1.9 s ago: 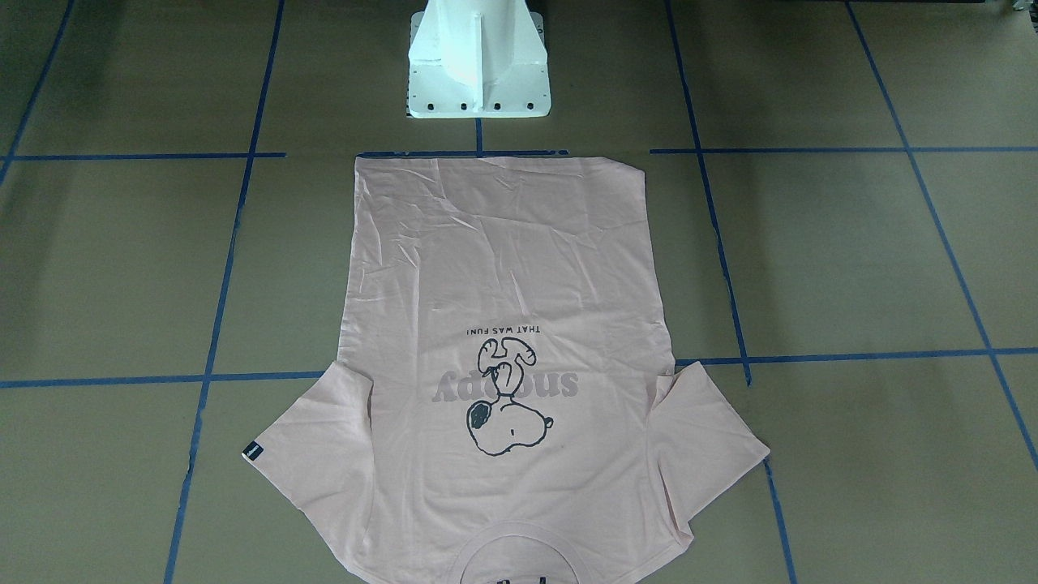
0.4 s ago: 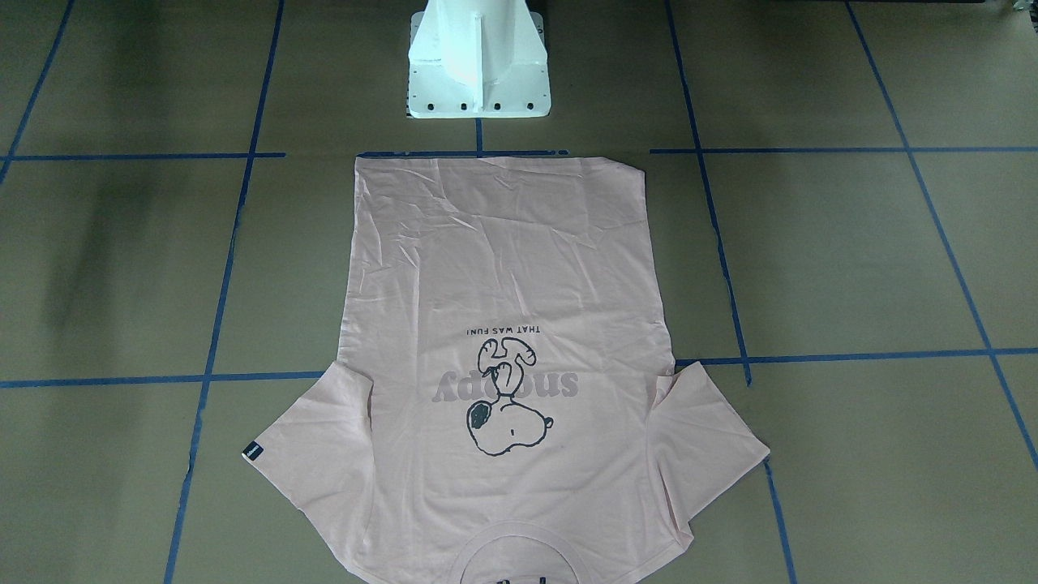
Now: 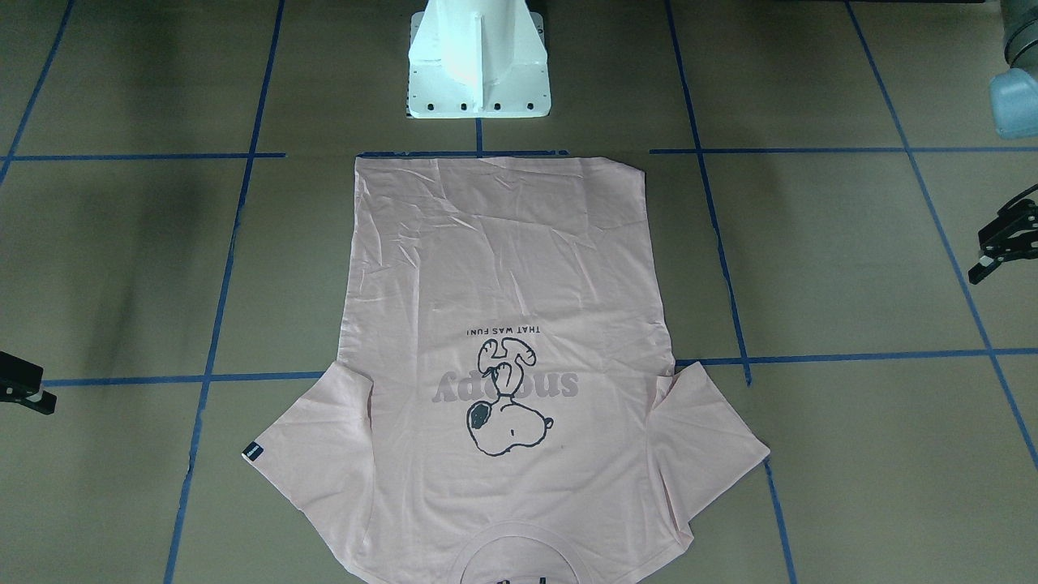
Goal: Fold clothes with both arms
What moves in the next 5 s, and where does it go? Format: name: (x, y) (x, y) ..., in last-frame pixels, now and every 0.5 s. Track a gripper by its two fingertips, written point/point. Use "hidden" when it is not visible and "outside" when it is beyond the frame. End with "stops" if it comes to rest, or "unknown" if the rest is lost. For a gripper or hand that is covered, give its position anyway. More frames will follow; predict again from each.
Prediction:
robot's left gripper: outside/(975, 281) outside/(968, 334) (1001, 377)/(926, 361) (986, 376)/(912, 361) stops
robot's right gripper: (47, 410)/outside (152, 426)/(80, 444) (239, 441)/(172, 455) (274, 448)/(212, 461) (271, 450)/(230, 459) (266, 450)/(241, 456) (259, 454)/(258, 455) (309, 456)/(307, 456) (386, 454)/(385, 455) (421, 459)/(419, 460) (439, 453)/(419, 459)

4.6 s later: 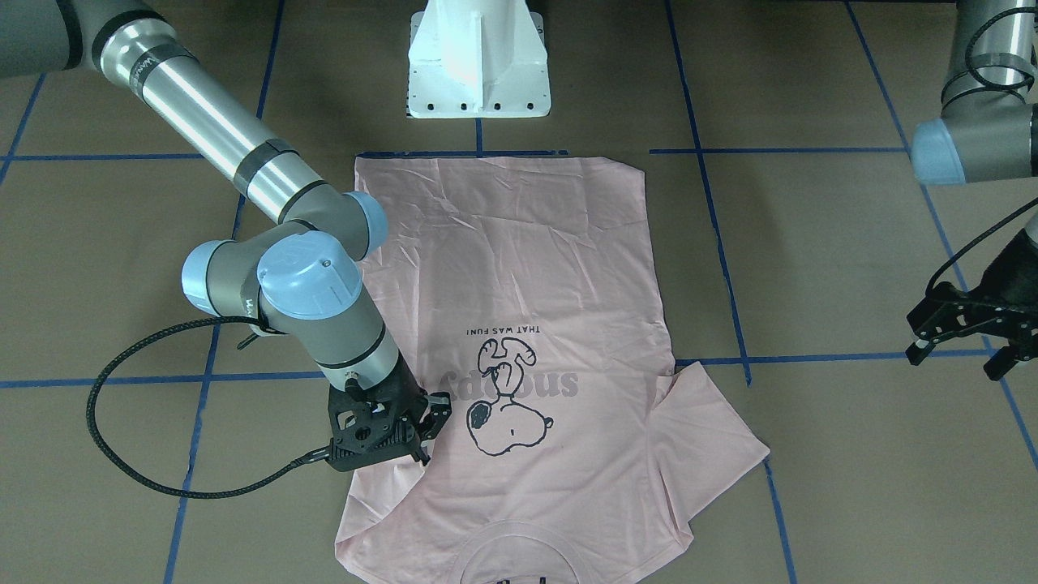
robot's left gripper: (987, 376)/(913, 361) (981, 377)/(908, 362) (873, 388)/(807, 380) (811, 422)/(749, 421) (793, 443)/(733, 444) (784, 451)/(727, 451) (778, 455)/(731, 455) (751, 458)/(750, 458) (713, 435)/(712, 435) (615, 409)/(613, 409) (582, 429)/(581, 429)
robot's right gripper: (425, 459)/(423, 459) (447, 449)/(418, 457) (455, 410)/(387, 421) (380, 386)/(311, 396) (333, 388)/(264, 398) (329, 390)/(260, 399) (330, 389)/(261, 399) (331, 389)/(262, 399) (330, 390)/(261, 399) (329, 381)/(261, 391) (328, 378)/(260, 388)

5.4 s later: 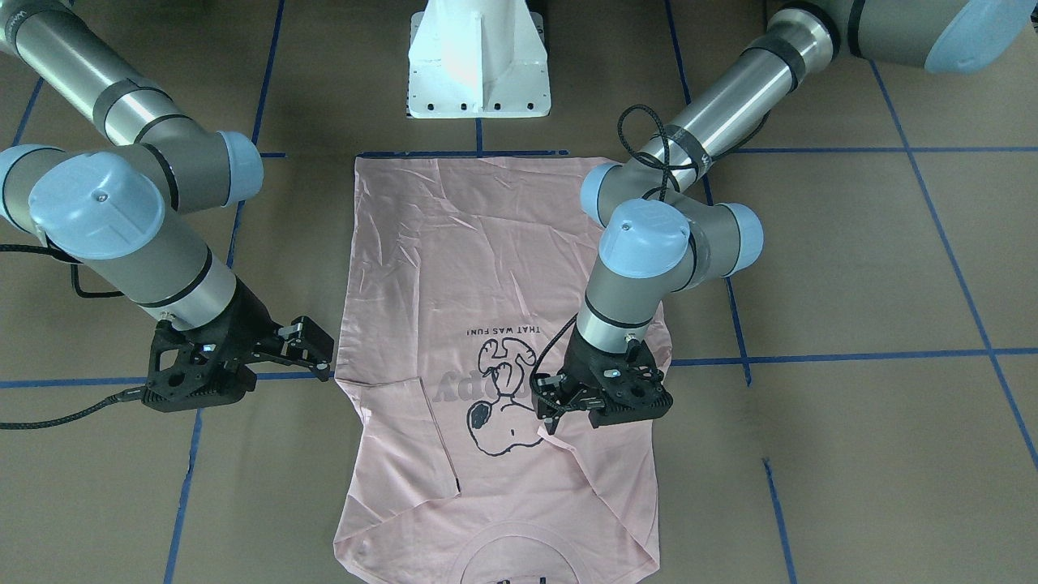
robot's left gripper: (586, 426)/(555, 430) (608, 376)/(547, 379) (654, 284)/(595, 283) (689, 241)/(632, 239) stops
robot's right gripper: (326, 378)/(259, 388) (318, 338)/(254, 348) (325, 239)/(269, 243) (367, 178)/(316, 178) (385, 162)/(336, 163) (382, 170)/(333, 171) (385, 179)/(336, 179) (385, 178)/(339, 178) (377, 179)/(346, 179) (366, 179)/(360, 179) (364, 178)/(364, 178)

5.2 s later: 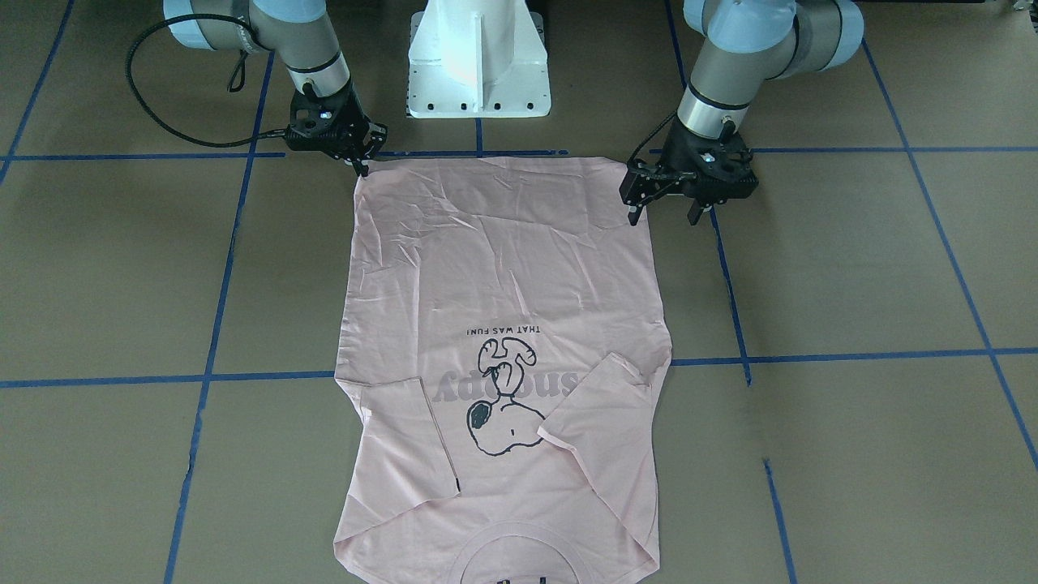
pink Snoopy T-shirt: (501, 380) (501, 380) (501, 380) (501, 380) (501, 380) (501, 379) (503, 371) (503, 349) (499, 310) (497, 294) (498, 325)
robot's left gripper: (688, 224)/(633, 224) (664, 174)/(615, 178) (658, 172)/(612, 178) (655, 173)/(612, 179) (644, 175)/(616, 179) (630, 177)/(626, 177) (627, 165)/(625, 165) (621, 117)/(619, 117) (616, 81)/(614, 81) (618, 97)/(617, 97) (651, 174)/(649, 174)
robot's right gripper: (365, 177)/(365, 177) (364, 178)/(364, 178) (365, 179)/(365, 179) (370, 180)/(369, 180) (370, 180)/(369, 180) (369, 180)/(369, 180) (365, 175)/(365, 175) (354, 143)/(353, 143) (341, 83)/(340, 84) (356, 121)/(355, 121) (343, 200)/(342, 201)

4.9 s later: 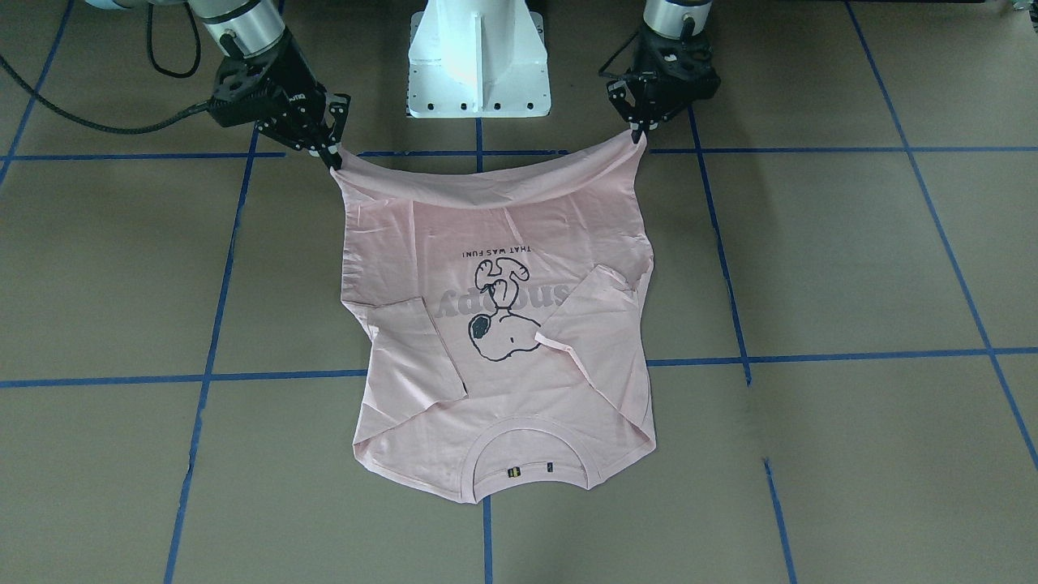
pink Snoopy T-shirt: (498, 321) (500, 338) (503, 355) (505, 367) stops
robot's left gripper: (643, 155)/(641, 155) (667, 265)/(666, 265) (691, 337)/(689, 338) (700, 373)/(698, 374) (707, 389)/(706, 389) (692, 394)/(689, 394) (701, 392)/(675, 394) (702, 369)/(641, 374) (684, 348)/(624, 349) (668, 333)/(608, 335) (666, 330)/(606, 332)
robot's right gripper: (340, 182)/(339, 182) (347, 273)/(346, 273) (345, 374)/(345, 374) (336, 431)/(335, 431) (334, 444)/(334, 444) (343, 441)/(342, 441) (366, 431)/(331, 430) (369, 373)/(309, 373) (373, 298)/(315, 296) (377, 281)/(322, 279) (374, 287)/(321, 285)

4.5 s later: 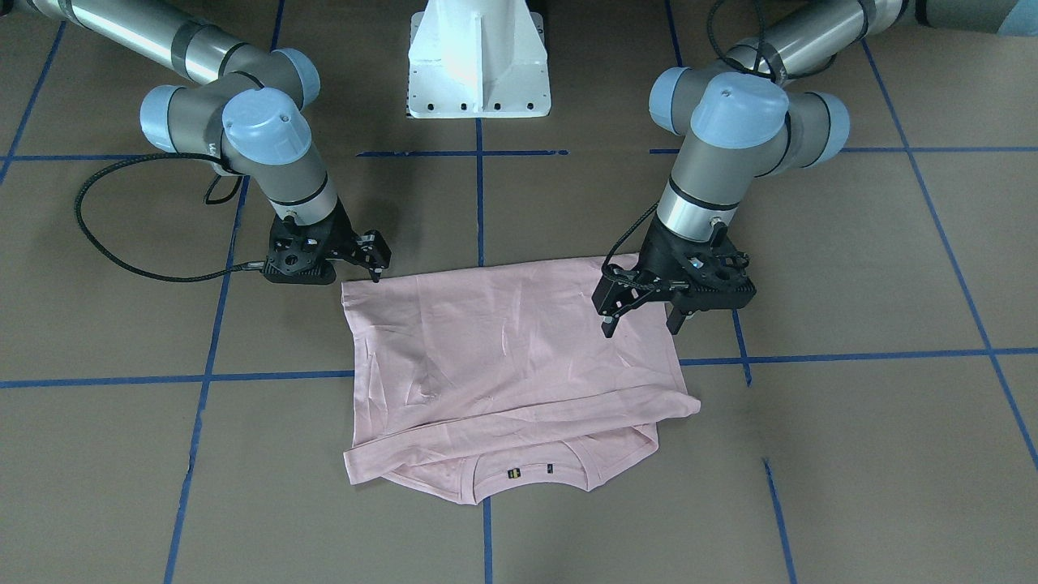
pink Snoopy T-shirt: (508, 375) (508, 375) (508, 375) (489, 354) (456, 316) (422, 279) (409, 243) stops
robot's left gripper: (668, 333)/(608, 335) (666, 330)/(606, 332) (666, 330)/(606, 332) (666, 330)/(606, 332) (664, 328)/(604, 330) (660, 324)/(600, 325) (646, 308)/(586, 307) (617, 260)/(560, 262) (579, 205)/(532, 220) (592, 213)/(549, 231) (595, 218)/(556, 234)
robot's right gripper: (377, 281)/(322, 279) (374, 287)/(321, 285) (372, 289)/(331, 288) (355, 289)/(354, 289) (346, 268)/(345, 268) (323, 152)/(322, 152) (350, 77)/(333, 76) (382, 78)/(329, 76) (391, 98)/(334, 98) stops

